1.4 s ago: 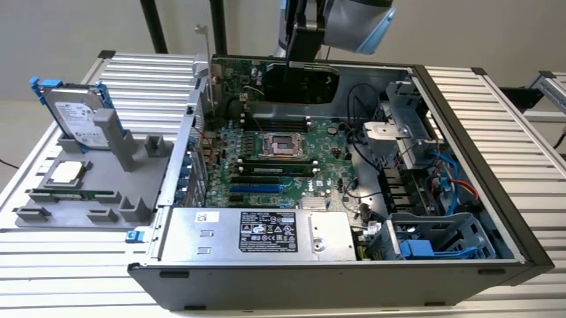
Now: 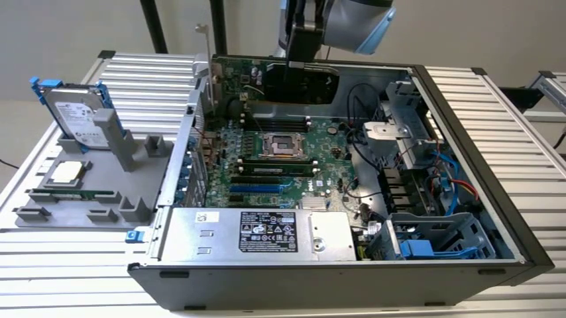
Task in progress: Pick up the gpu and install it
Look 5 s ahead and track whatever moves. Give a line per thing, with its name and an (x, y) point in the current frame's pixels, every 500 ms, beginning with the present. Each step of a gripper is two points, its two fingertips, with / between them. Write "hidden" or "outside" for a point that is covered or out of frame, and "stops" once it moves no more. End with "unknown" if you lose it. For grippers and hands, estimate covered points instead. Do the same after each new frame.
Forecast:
green graphics card with black fan: (272, 80) (273, 82) (273, 84) (273, 86) (273, 87) (273, 88) (273, 90) (273, 91) stops
gripper: (292, 77)/(292, 77) (292, 77)/(292, 77) (292, 78)/(292, 78) (292, 80)/(292, 80) (293, 84)/(293, 84) (292, 85)/(292, 85) (292, 85)/(292, 85) (292, 87)/(292, 87) stops

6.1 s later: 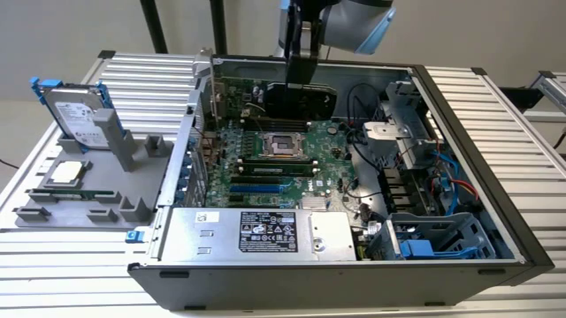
green graphics card with black fan: (273, 99) (273, 101) (273, 102) (273, 104) (273, 105) (273, 106) stops
gripper: (291, 95)/(291, 95) (292, 97)/(292, 97) (292, 99)/(292, 99) (291, 101)/(291, 101) (291, 102)/(291, 102) (291, 103)/(291, 103) (291, 104)/(291, 104) stops

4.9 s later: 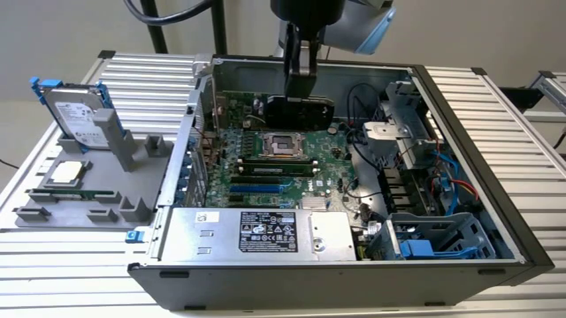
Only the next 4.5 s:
green graphics card with black fan: (273, 110) (273, 112) (273, 113) (273, 114) (273, 115) (273, 116) (273, 118) (273, 119) stops
gripper: (291, 107)/(291, 107) (291, 108)/(291, 108) (290, 110)/(290, 110) (290, 111)/(290, 111) (290, 112)/(290, 112) (290, 114)/(290, 114) (290, 115)/(290, 115) (290, 117)/(290, 117) (290, 118)/(290, 118) (294, 119)/(294, 119)

